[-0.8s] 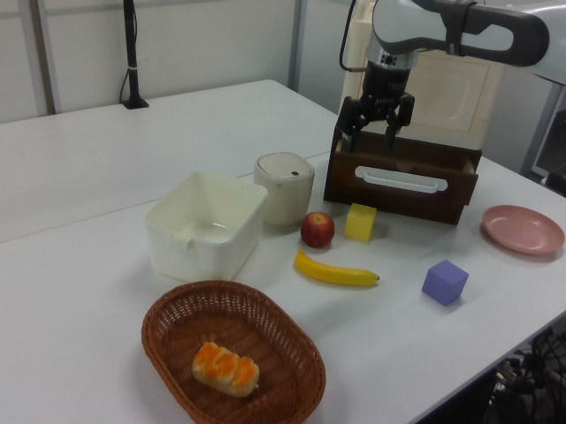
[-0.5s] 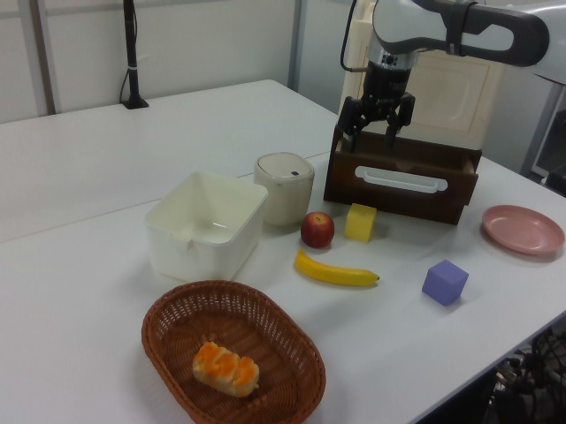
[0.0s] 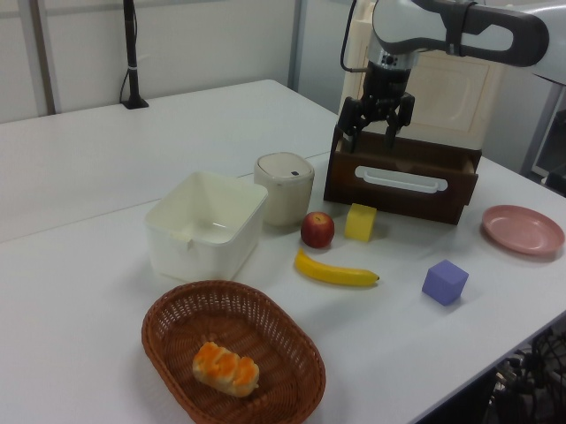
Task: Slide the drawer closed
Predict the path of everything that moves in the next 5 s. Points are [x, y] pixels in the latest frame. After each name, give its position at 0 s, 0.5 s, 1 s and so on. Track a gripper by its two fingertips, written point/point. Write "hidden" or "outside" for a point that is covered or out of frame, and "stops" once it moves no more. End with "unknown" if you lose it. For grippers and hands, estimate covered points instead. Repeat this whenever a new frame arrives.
gripper: [386, 146]/[351, 151] [385, 147]/[349, 153] [384, 149]/[349, 154] [384, 155]/[349, 162] [397, 169]/[366, 181] [401, 181]/[387, 188] [392, 181]/[392, 181] [386, 189]/[385, 190] [388, 194]/[387, 194] [394, 190]/[393, 191] [403, 181]/[403, 182]

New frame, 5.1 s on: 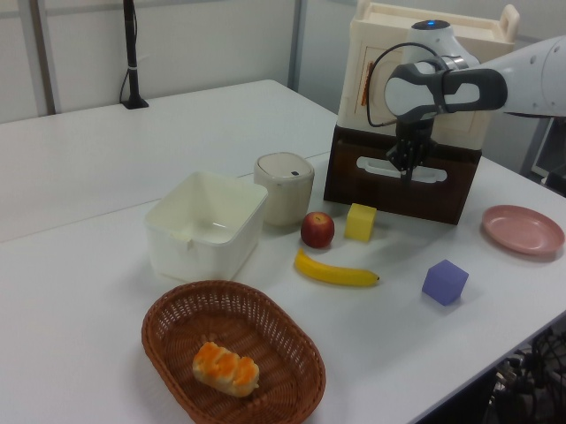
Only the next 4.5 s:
gripper: [406, 180]/[405, 181] [408, 179]/[408, 179] [410, 179]/[410, 179] [413, 179]/[413, 179] [417, 178]/[417, 178] [416, 176]/[416, 176] [403, 172]/[403, 172] [362, 176]/[362, 176] [358, 160]/[354, 161] [373, 157]/[346, 165]

